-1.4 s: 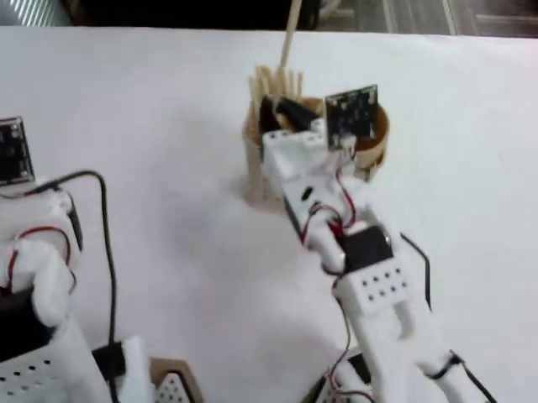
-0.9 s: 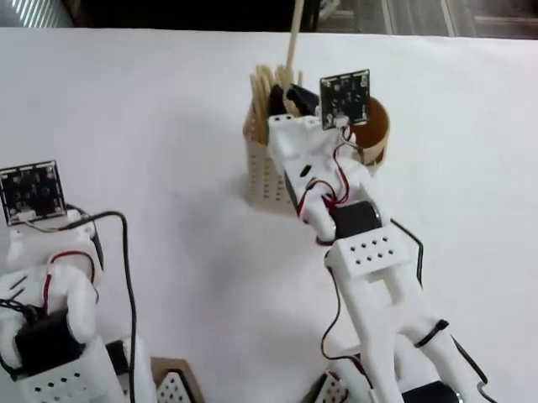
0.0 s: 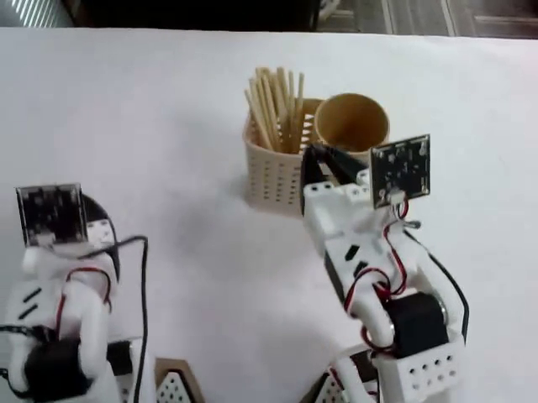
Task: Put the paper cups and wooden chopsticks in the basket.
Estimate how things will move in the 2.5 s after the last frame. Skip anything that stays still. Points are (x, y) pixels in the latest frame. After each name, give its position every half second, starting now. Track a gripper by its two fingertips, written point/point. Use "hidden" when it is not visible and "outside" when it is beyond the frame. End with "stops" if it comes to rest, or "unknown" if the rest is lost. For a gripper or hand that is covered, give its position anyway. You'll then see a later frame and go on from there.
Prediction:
left gripper: (73, 198)/(82, 196) (112, 228)/(121, 226) (144, 257)/(153, 256) (147, 279)/(156, 279) (149, 284)/(158, 284) (149, 284)/(158, 284)
right gripper: (308, 148)/(315, 145) (324, 199)/(331, 195) (338, 247)/(345, 242) (342, 277)/(350, 274) (346, 281)/(354, 279) (346, 281)/(354, 279)

